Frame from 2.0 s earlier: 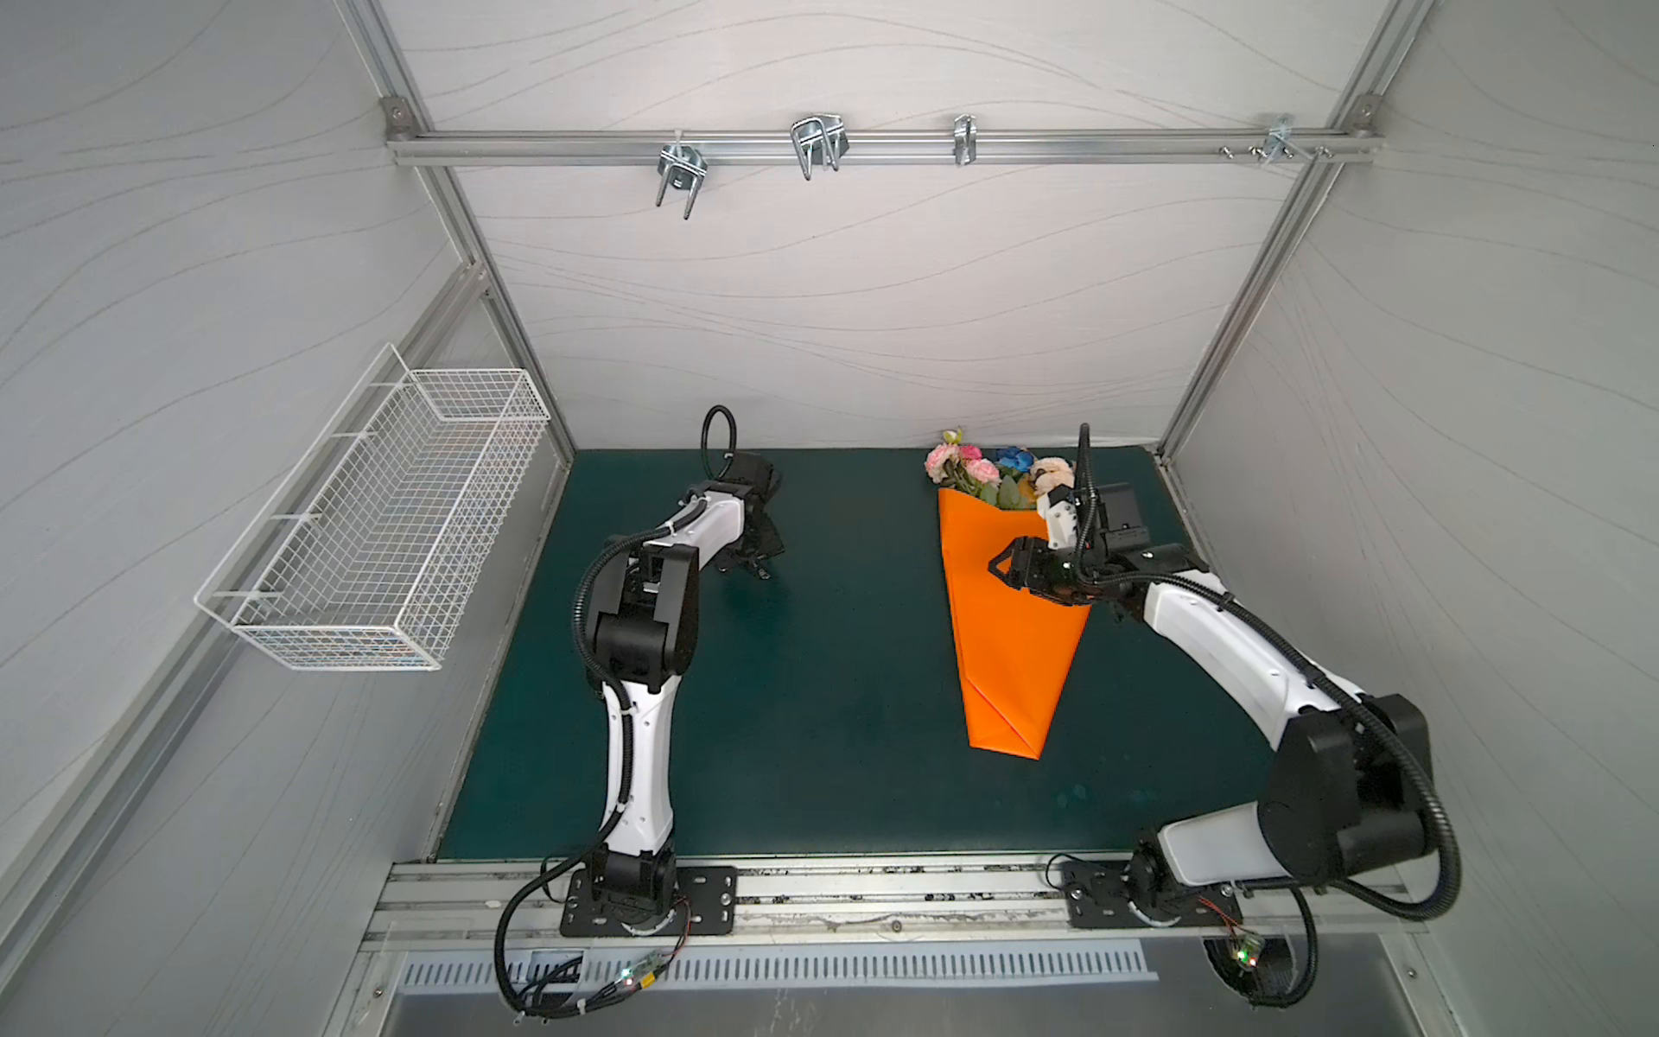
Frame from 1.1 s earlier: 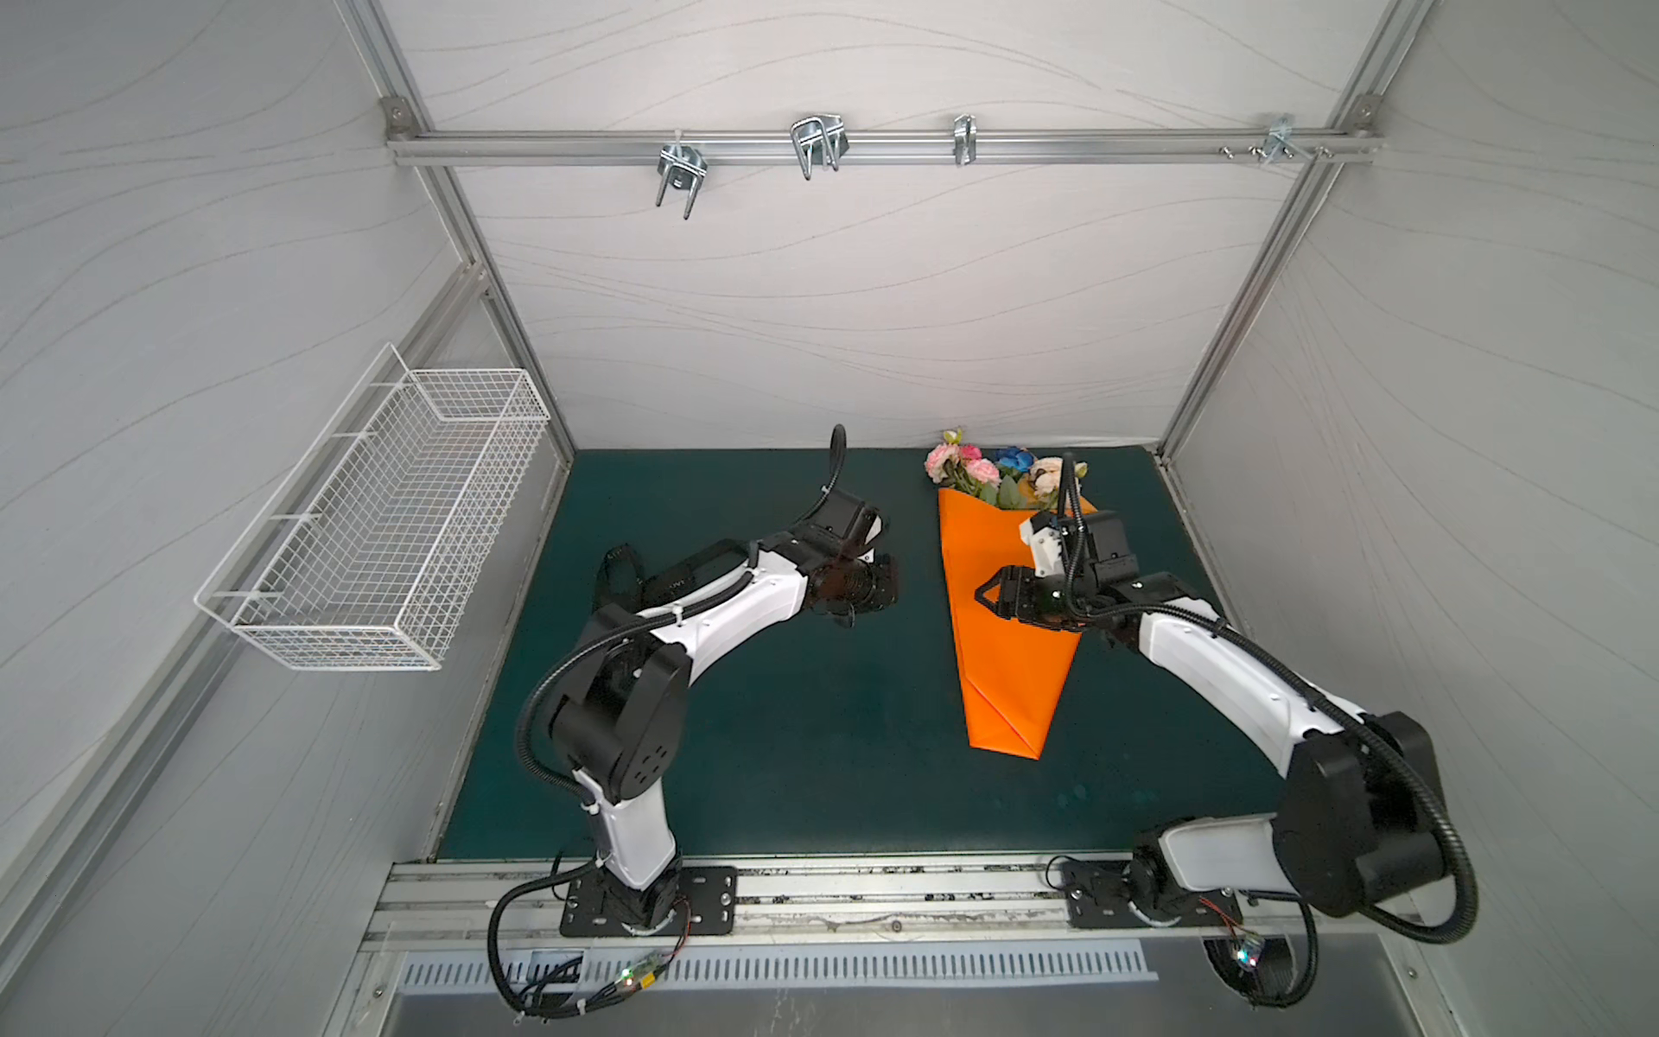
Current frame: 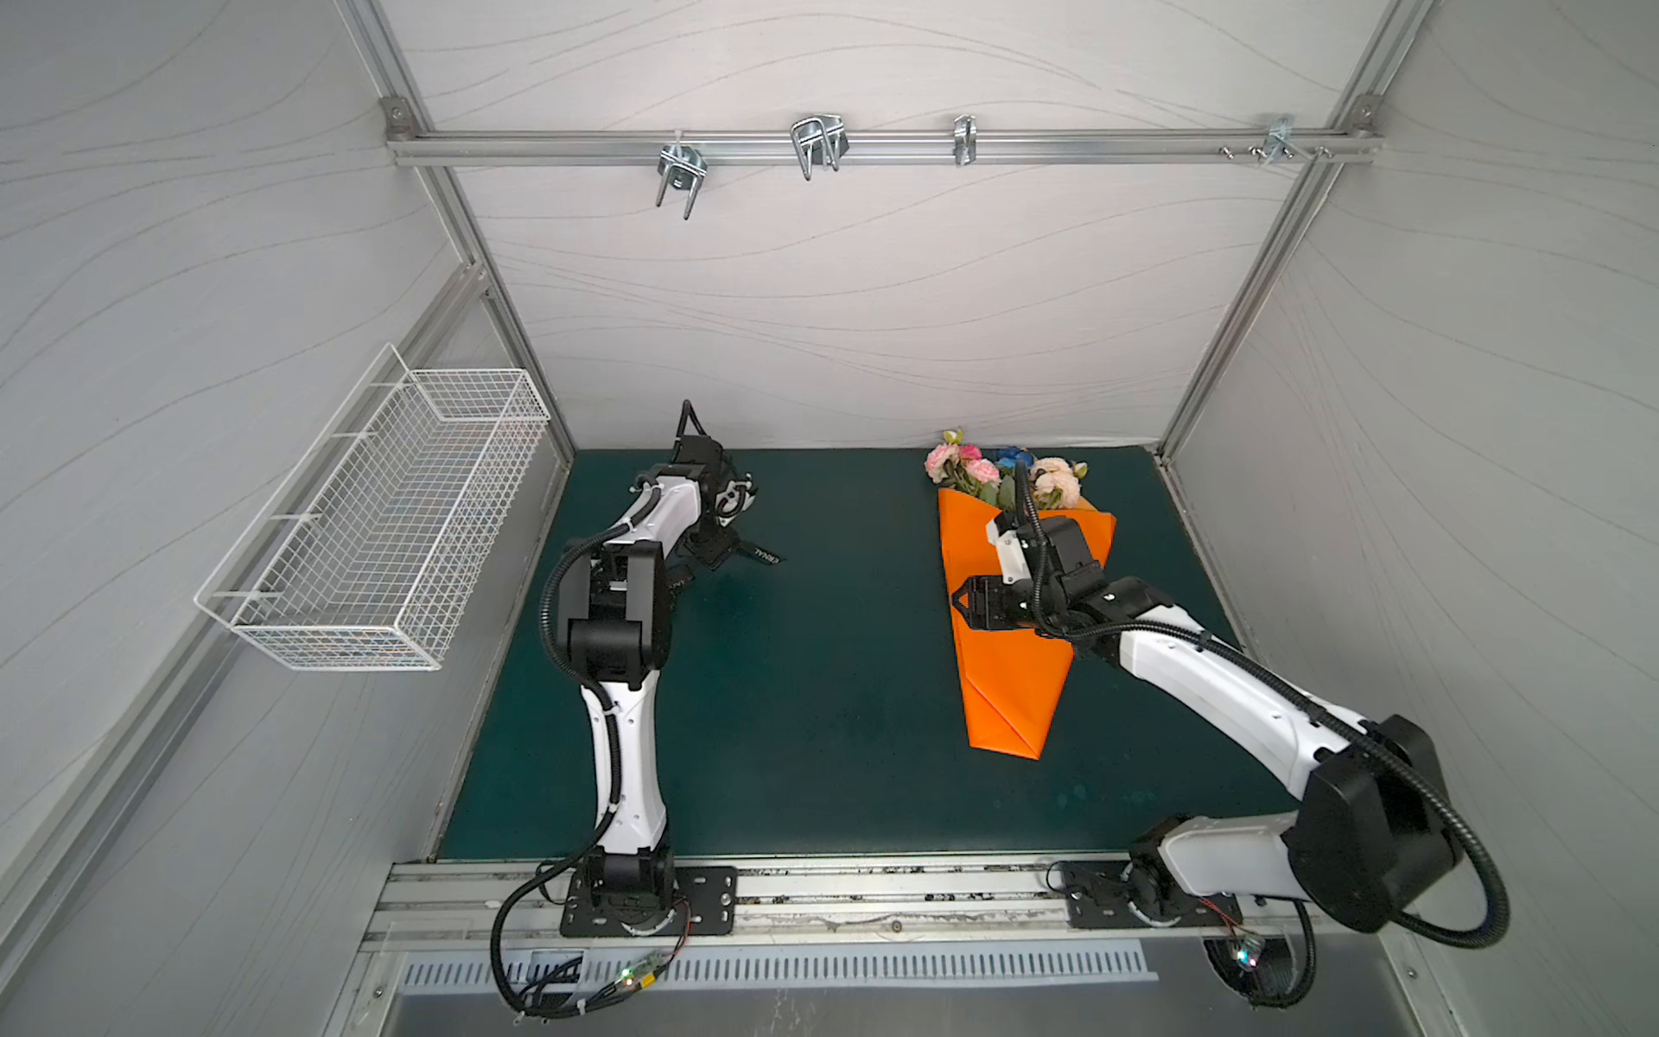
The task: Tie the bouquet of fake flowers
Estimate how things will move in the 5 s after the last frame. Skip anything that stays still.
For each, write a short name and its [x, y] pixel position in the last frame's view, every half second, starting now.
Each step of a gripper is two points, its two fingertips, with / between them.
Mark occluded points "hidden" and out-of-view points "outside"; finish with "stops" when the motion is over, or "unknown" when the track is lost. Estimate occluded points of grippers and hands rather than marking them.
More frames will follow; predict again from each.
black printed ribbon: [679, 586] [679, 586] [682, 586] [718, 601] [734, 620] [765, 621] [797, 628] [824, 653] [826, 652] [835, 643] [863, 623]
robot's left gripper: [696, 536]/[723, 561] [713, 539]/[722, 547] [730, 558]/[730, 559] [826, 540]/[826, 541] [859, 575]/[859, 576] [869, 587]/[869, 587] [719, 529]/[763, 545] [684, 586]/[721, 582] [687, 632]/[717, 626] [671, 622]/[684, 618] [548, 636]/[566, 624]
robot's right gripper: [954, 600]/[992, 598] [964, 591]/[1005, 591] [960, 590]/[1003, 591] [932, 598]/[972, 599] [888, 607]/[924, 586] [888, 599]/[889, 598] [994, 587]/[995, 587] [1034, 604]/[1035, 604] [1035, 603]/[1036, 603] [1086, 575]/[1087, 575] [1176, 572]/[1177, 572]

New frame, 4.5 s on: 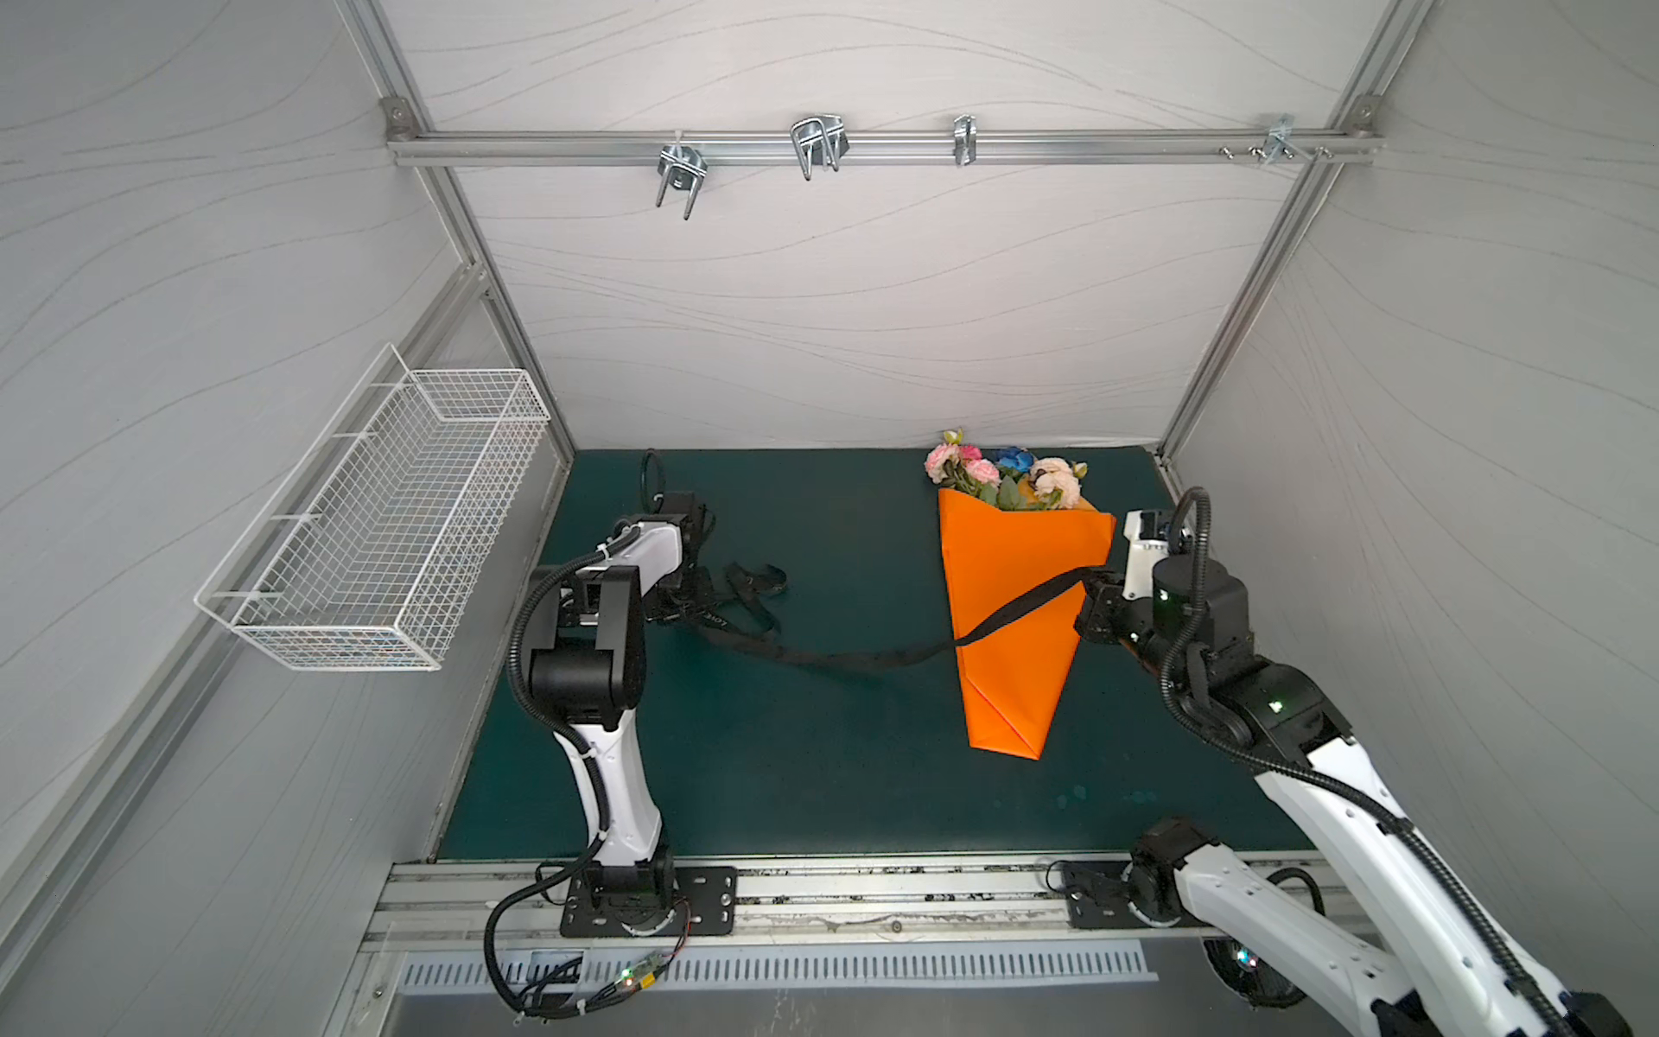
black printed ribbon: [835, 643] [863, 623] [854, 636] [850, 640] [850, 647] [850, 648] [846, 654] [841, 658] [833, 658] [829, 678] [829, 698]
robot's left gripper: [671, 622]/[684, 618] [548, 636]/[566, 624] [513, 641]/[533, 628] [647, 631]/[684, 618] [670, 594]/[708, 597] [688, 609]/[722, 630] [659, 628]/[694, 651] [562, 639]/[603, 656] [588, 600]/[638, 611] [750, 600]/[799, 590] [808, 591]/[854, 578]
robot's right gripper: [1086, 575]/[1087, 575] [1176, 572]/[1177, 572] [1165, 573]/[1165, 574] [1158, 588]/[1159, 588] [1189, 595]/[1190, 595] [1184, 595]/[1184, 595] [1172, 592]/[1173, 592] [1170, 586]/[1170, 587] [1093, 610]/[1094, 610] [1151, 641]/[1152, 641] [1124, 700]/[1125, 700]

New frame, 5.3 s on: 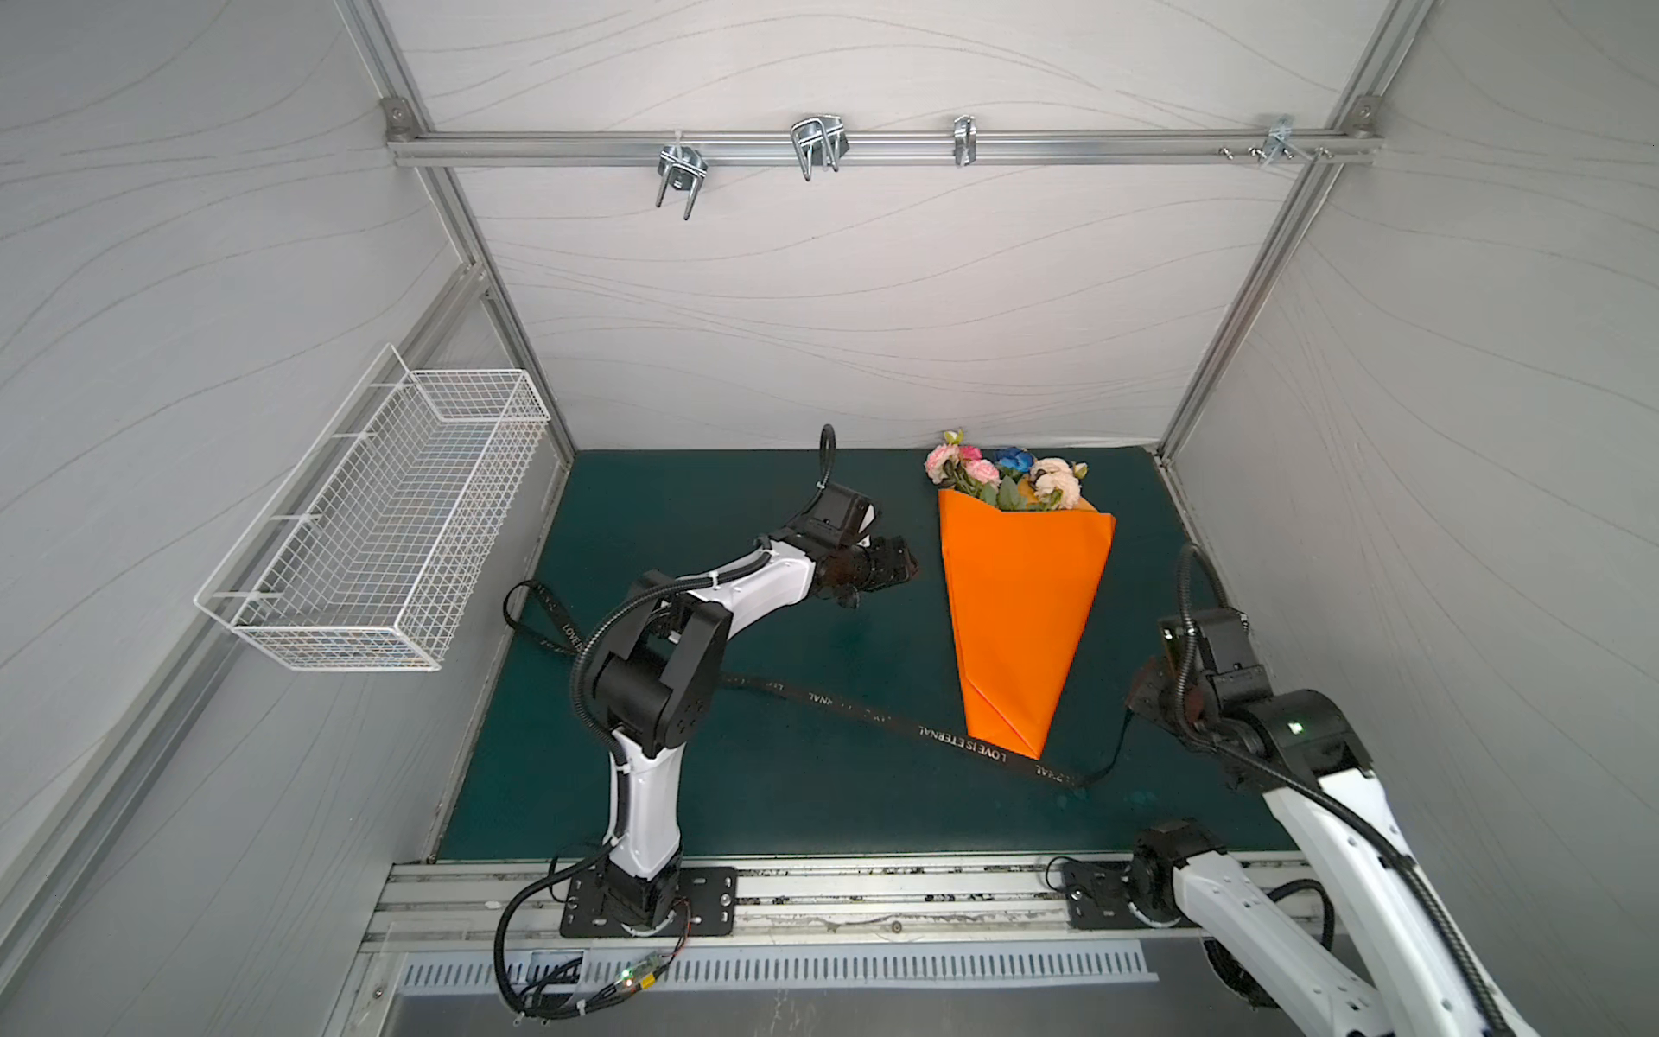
orange-wrapped flower bouquet: [1019, 591] [1019, 591] [1019, 591] [1011, 588] [1003, 575] [995, 567] [986, 565] [976, 563] [945, 607] [884, 667] [875, 673]
robot's left gripper: [876, 583]/[919, 568] [894, 600]/[941, 584] [903, 609]/[942, 596] [940, 650]/[974, 641] [954, 644]/[955, 644] [960, 643]/[960, 643] [961, 642]/[961, 642] [870, 618]/[904, 608] [766, 634]/[814, 613] [753, 652]/[801, 630] [766, 667]/[801, 650]
robot's right gripper: [1149, 689]/[1161, 696] [1154, 633]/[1198, 674] [1055, 609]/[1104, 647] [1020, 600]/[1066, 634] [989, 596]/[1035, 624] [949, 596]/[1002, 609] [967, 611]/[977, 611] [969, 609]/[972, 609] [933, 643]/[936, 644] [871, 720]/[874, 720] [843, 710]/[882, 709]

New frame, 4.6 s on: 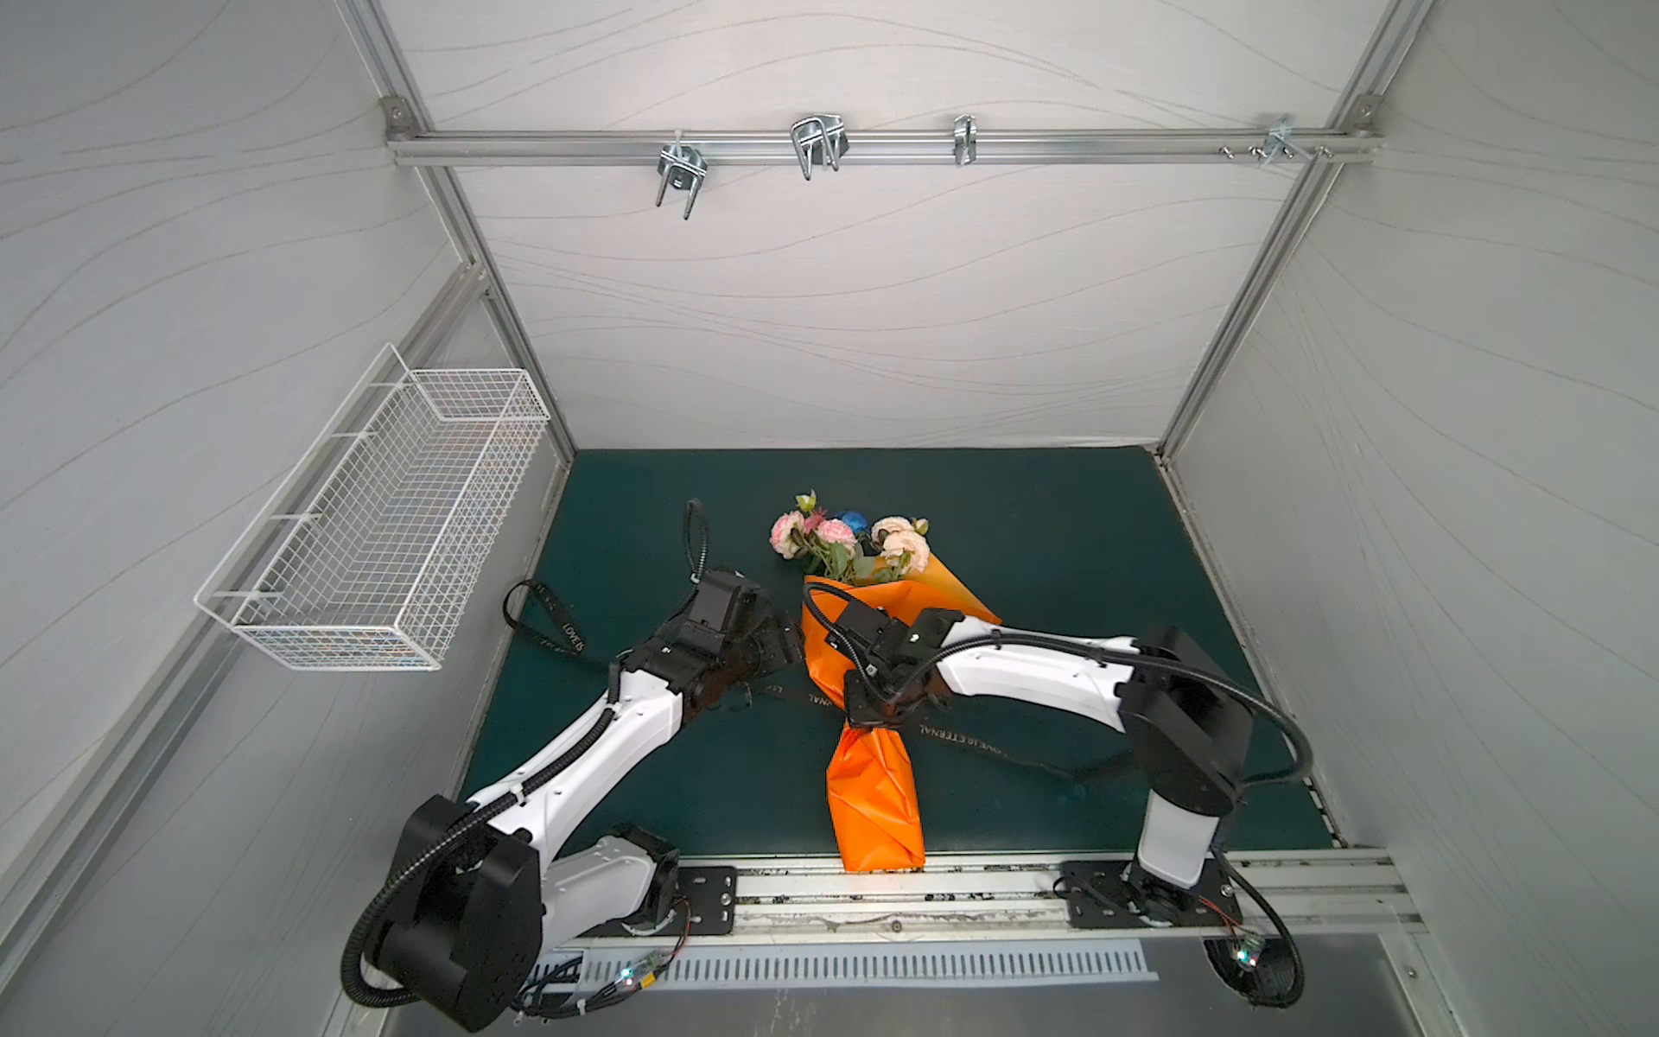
orange-wrapped flower bouquet: [876, 674] [875, 672] [874, 674] [877, 679] [886, 673] [901, 644] [896, 614] stops
black printed ribbon: [845, 708] [845, 708] [845, 708] [845, 708] [846, 704] [850, 675] [848, 647] [848, 643] [848, 643] [867, 645] [893, 648]
robot's left gripper: [753, 656]/[800, 635] [771, 670]/[805, 653] [796, 695]/[829, 683] [815, 692]/[829, 686] [825, 687]/[825, 687] [846, 654]/[846, 654] [832, 625]/[834, 624] [785, 636]/[820, 613] [703, 643]/[752, 608] [608, 644]/[653, 601] [583, 628]/[624, 590]
robot's right gripper: [865, 716]/[869, 716] [843, 710]/[887, 709] [861, 707]/[923, 707] [939, 723]/[997, 735] [970, 740]/[1009, 765] [989, 666]/[998, 673] [992, 610]/[1017, 626] [1111, 648]/[1158, 686] [1119, 702]/[1151, 738] [1158, 674]/[1159, 674] [1229, 659]/[1229, 660]

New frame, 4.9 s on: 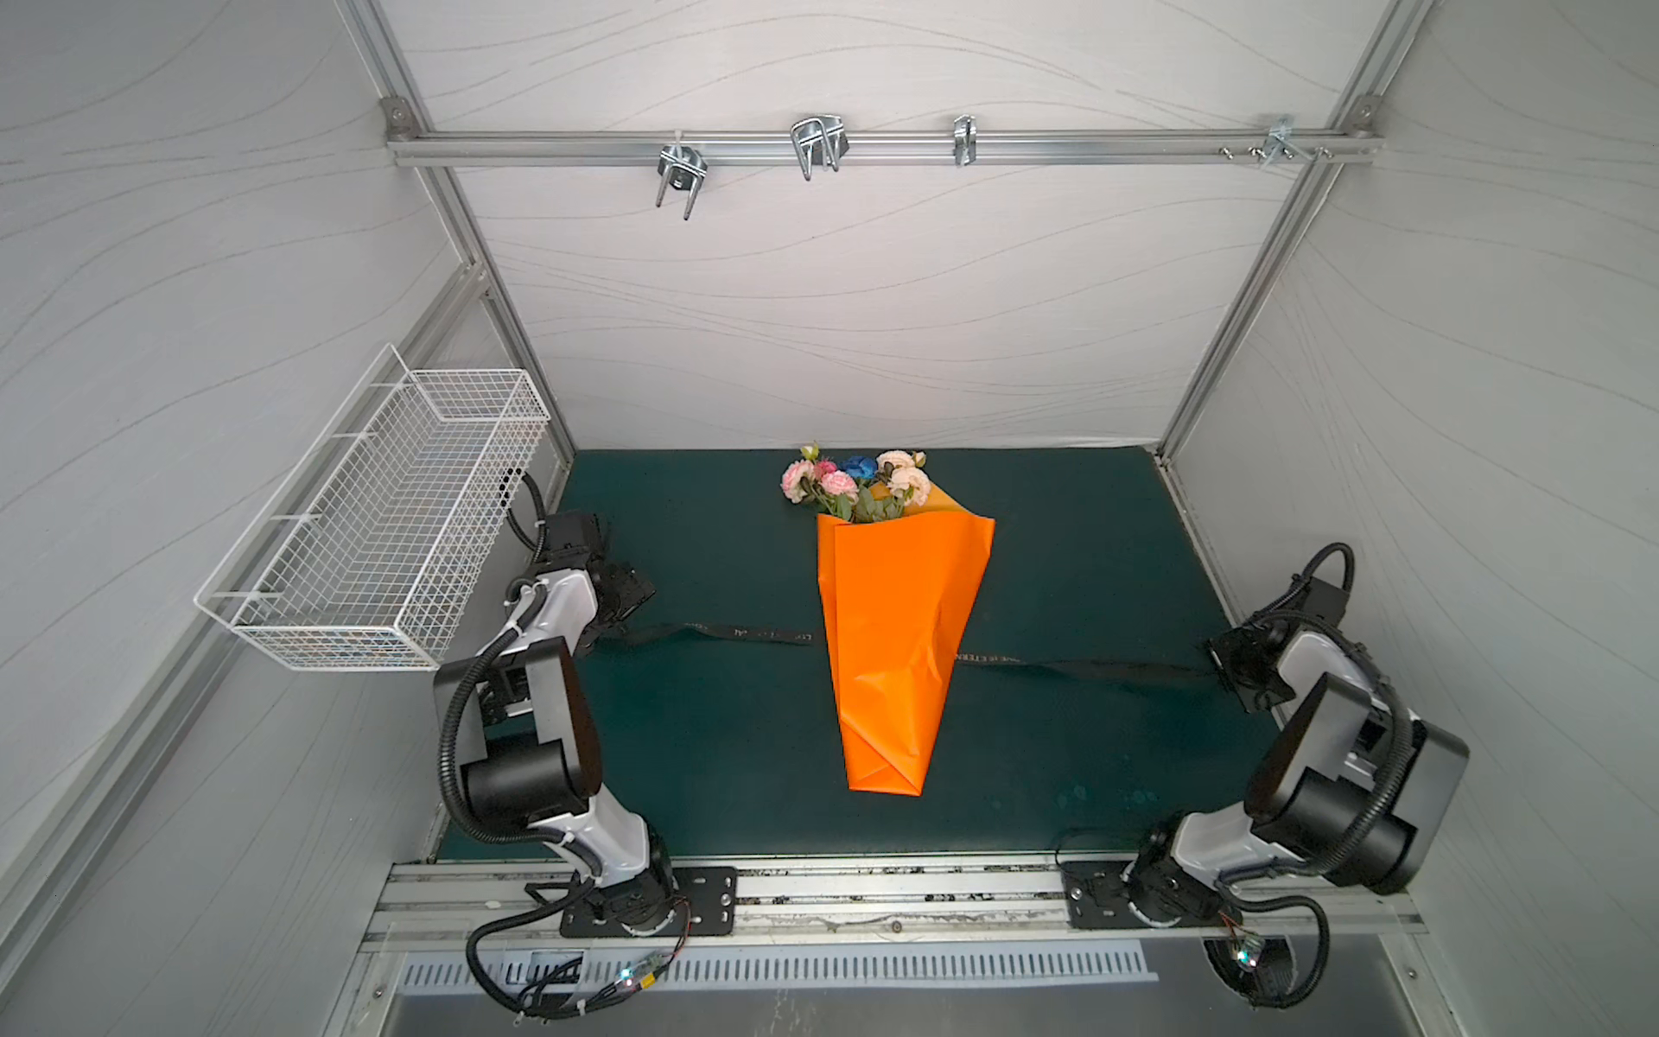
black printed ribbon: [892, 648] [897, 648] [900, 648] [900, 648] [902, 648] [901, 640] [893, 622] [887, 610] [887, 613] [887, 607] [887, 596]
robot's left gripper: [589, 636]/[633, 596] [569, 635]/[602, 603] [538, 651]/[574, 618] [537, 669]/[562, 630] [555, 632]/[555, 631] [658, 585]/[658, 584] [711, 499]/[711, 499] [628, 548]/[664, 516] [644, 607]/[659, 567] [662, 586]/[670, 555] [677, 574]/[677, 574]
robot's right gripper: [1216, 670]/[1217, 671] [1239, 620]/[1239, 620] [1233, 615]/[1233, 616] [1223, 615]/[1223, 616] [1221, 614]/[1221, 614] [1200, 582]/[1201, 583] [1130, 463]/[1130, 464] [1068, 456]/[1069, 456] [1081, 468]/[1081, 468] stops

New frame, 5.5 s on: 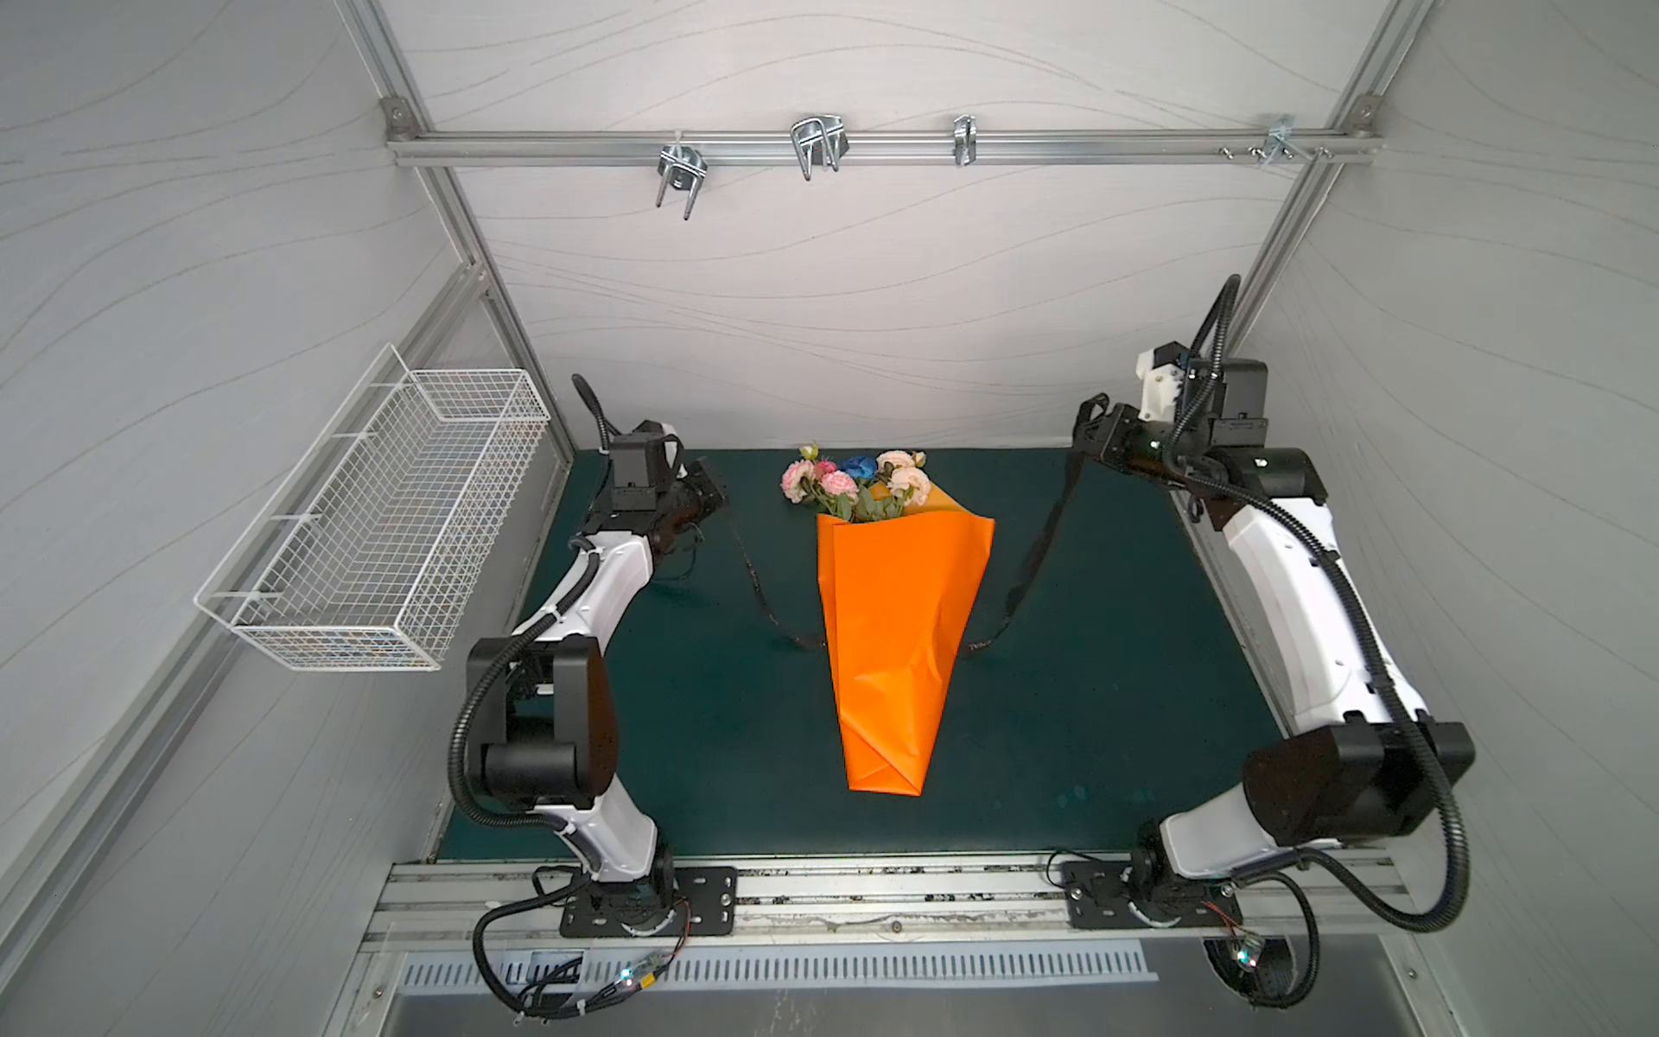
black printed ribbon: [887, 586] [859, 586] [841, 589] [838, 596] [835, 604] stops
robot's left gripper: [723, 481]/[723, 480] [775, 483]/[775, 483] [780, 483]/[780, 483] [782, 487]/[782, 487] [790, 491]/[791, 491] [793, 505]/[793, 505] [809, 485]/[810, 484] [832, 496]/[832, 496] stops
robot's right gripper: [1078, 431]/[1078, 431] [934, 436]/[935, 436] [817, 546]/[818, 546] [779, 567]/[780, 567] [756, 611]/[758, 610] [795, 590]/[816, 585] [818, 594]/[836, 582] [750, 615]/[764, 595] [749, 591]/[768, 564] [760, 606]/[776, 582] [769, 610]/[778, 596]

